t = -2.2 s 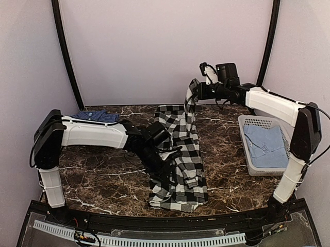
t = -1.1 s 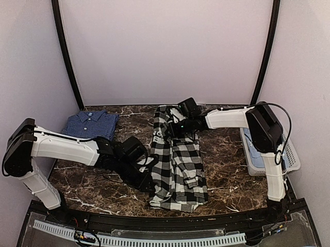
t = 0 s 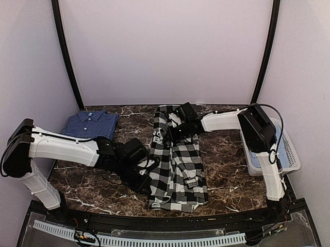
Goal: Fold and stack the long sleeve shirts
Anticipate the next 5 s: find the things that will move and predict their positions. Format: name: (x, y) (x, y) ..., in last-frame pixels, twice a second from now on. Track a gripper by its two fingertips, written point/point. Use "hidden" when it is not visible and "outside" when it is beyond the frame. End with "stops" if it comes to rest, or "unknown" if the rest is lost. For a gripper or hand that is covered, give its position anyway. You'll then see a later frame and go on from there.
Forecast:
black and white plaid shirt: (177, 161) (177, 162) (177, 161) (176, 159) (176, 158) (175, 157) (171, 156) stops
robot's left gripper: (150, 194)/(150, 194) (145, 201)/(147, 202) (146, 159)/(151, 160) (145, 117)/(151, 115) (149, 119)/(157, 118) (155, 120)/(156, 120) (147, 117)/(147, 117) (142, 118)/(146, 117) (131, 124)/(138, 121) (135, 140)/(142, 137) (136, 144)/(143, 141)
robot's right gripper: (166, 138)/(166, 138) (166, 138)/(166, 138) (165, 126)/(166, 126) (168, 94)/(169, 94) (168, 91)/(169, 91) (169, 94)/(169, 94) (175, 99)/(175, 99) (166, 119)/(167, 119) (162, 152)/(162, 151) (157, 166)/(158, 165) (154, 174)/(162, 169)

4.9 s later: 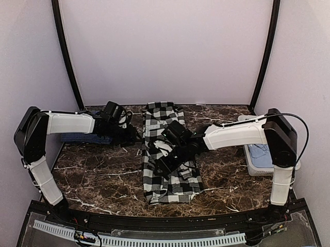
robot's left gripper: (135, 144)/(142, 140) (139, 143)/(146, 140) (141, 120)/(147, 117) (148, 116)/(151, 115) (154, 108)/(155, 108) (153, 116)/(156, 115) (145, 112)/(153, 109) (148, 106)/(151, 106) (155, 114)/(157, 113) (154, 114)/(157, 112) (146, 100)/(152, 96)
robot's right gripper: (155, 174)/(161, 170) (148, 160)/(158, 155) (170, 127)/(179, 127) (174, 130)/(183, 131) (175, 136)/(182, 137) (175, 136)/(181, 136) (175, 131)/(181, 132) (164, 124)/(165, 124) (165, 128)/(166, 129) (167, 129)/(168, 130) (167, 127)/(169, 128)

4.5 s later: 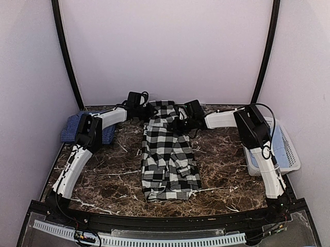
robot's left gripper: (154, 114)/(157, 112) (147, 101)/(153, 97) (147, 143)/(151, 139) (151, 165)/(154, 163) (148, 171)/(152, 169) (148, 171)/(152, 169) (147, 172)/(151, 170) (146, 173)/(150, 171) (146, 181)/(149, 180) (143, 201)/(146, 200) (142, 187)/(145, 186)
robot's right gripper: (167, 129)/(168, 130) (167, 127)/(169, 128) (171, 122)/(173, 123) (177, 161)/(183, 159) (178, 175)/(185, 170) (180, 175)/(183, 174) (172, 175)/(172, 174) (169, 185)/(176, 179) (174, 174)/(180, 172) (178, 178)/(184, 177) (190, 172)/(199, 172)

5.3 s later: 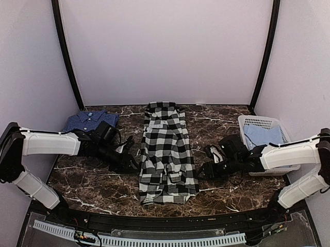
black and white plaid shirt: (167, 156) (167, 156) (167, 156) (167, 156) (166, 157) (165, 158) (166, 148) (166, 137) (165, 142) (165, 154) (165, 153)
robot's left gripper: (136, 173)/(140, 171) (134, 181)/(140, 178) (137, 185)/(143, 181) (143, 185)/(145, 184) (143, 188)/(143, 188) (142, 187)/(142, 187) (146, 166)/(146, 166) (148, 147)/(148, 147) (146, 157)/(147, 157) (143, 167)/(144, 165) (140, 159)/(145, 149)
robot's right gripper: (195, 177)/(203, 178) (193, 181)/(203, 183) (187, 179)/(195, 183) (181, 178)/(185, 182) (186, 186)/(186, 186) (183, 179)/(183, 179) (179, 156)/(180, 156) (179, 143)/(179, 143) (180, 155)/(180, 155) (182, 162)/(185, 168) (182, 153)/(187, 163)

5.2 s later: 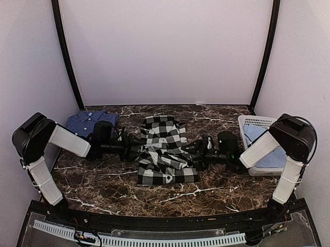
robot's left gripper: (142, 154)/(146, 143) (144, 144)/(146, 132) (135, 137)/(140, 128) (130, 157)/(139, 154) (133, 162)/(143, 163) (145, 149)/(147, 149) (148, 141)/(148, 141) (147, 145)/(147, 145) (147, 146)/(147, 146) (147, 144)/(147, 144) (148, 143)/(148, 143)
robot's right gripper: (182, 148)/(187, 161) (180, 142)/(186, 157) (181, 143)/(189, 157) (180, 147)/(192, 155) (181, 151)/(195, 154) (177, 152)/(192, 154) (177, 145)/(191, 151) (182, 147)/(195, 152) (181, 162)/(186, 160) (173, 157)/(179, 156) (169, 145)/(179, 145)

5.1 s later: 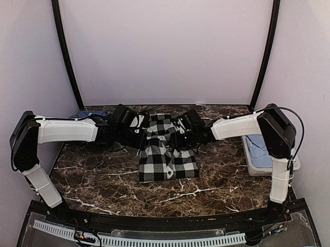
robot's left gripper: (148, 143)/(148, 143) (146, 144)/(146, 144) (146, 144)/(146, 144) (146, 143)/(146, 143) (148, 142)/(148, 142) (148, 143)/(150, 143) (134, 138)/(143, 139) (136, 147)/(143, 146) (145, 151)/(149, 149) (141, 152)/(143, 151) (141, 151)/(144, 149)
robot's right gripper: (169, 143)/(180, 143) (170, 134)/(183, 133) (170, 157)/(183, 152) (168, 147)/(183, 143) (165, 142)/(183, 139) (167, 138)/(182, 137) (164, 147)/(169, 146) (157, 150)/(164, 150) (155, 146)/(166, 145) (157, 135)/(166, 134) (157, 145)/(163, 144)

